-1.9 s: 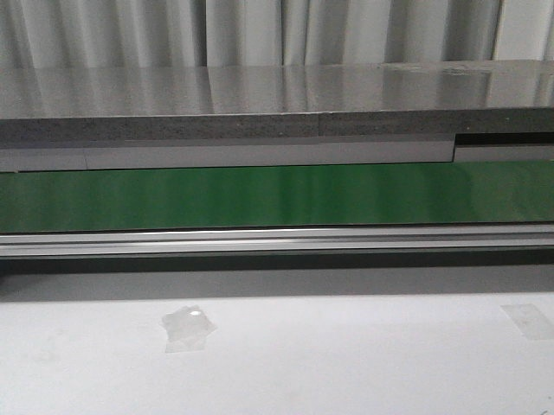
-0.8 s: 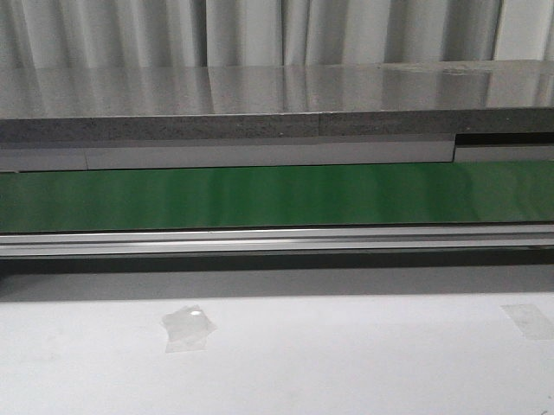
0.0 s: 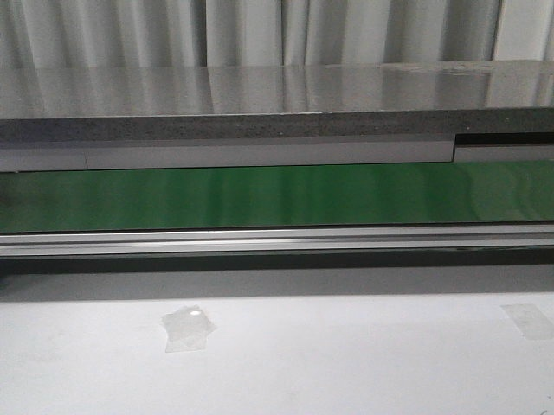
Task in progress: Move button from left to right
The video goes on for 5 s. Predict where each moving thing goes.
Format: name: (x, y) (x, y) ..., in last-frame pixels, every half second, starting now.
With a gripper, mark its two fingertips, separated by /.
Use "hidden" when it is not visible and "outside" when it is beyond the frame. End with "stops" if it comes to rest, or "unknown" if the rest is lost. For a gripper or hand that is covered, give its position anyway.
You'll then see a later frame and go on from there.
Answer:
yellow push button with black body: hidden hidden hidden (16, 184) (50, 184) (90, 184) (131, 183) (172, 182) (212, 182) (252, 181) (293, 181)

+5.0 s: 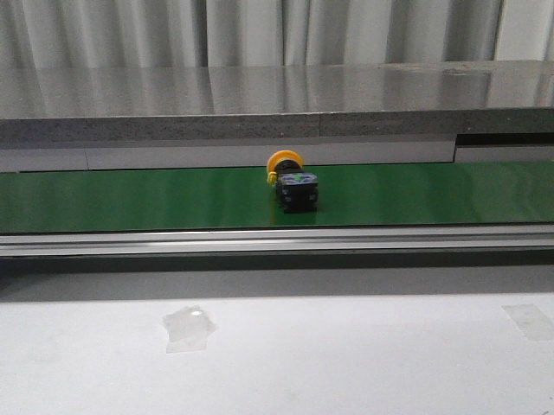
yellow push button with black body: (293, 181) (333, 179) (371, 179) (402, 179) (433, 178) (452, 178) hidden hidden hidden hidden hidden
robot's right gripper: outside outside (536, 68)/outside (443, 140)/(491, 137) (434, 188)/(479, 183) (443, 190)/(476, 186) (506, 96)/(538, 89) outside outside outside outside

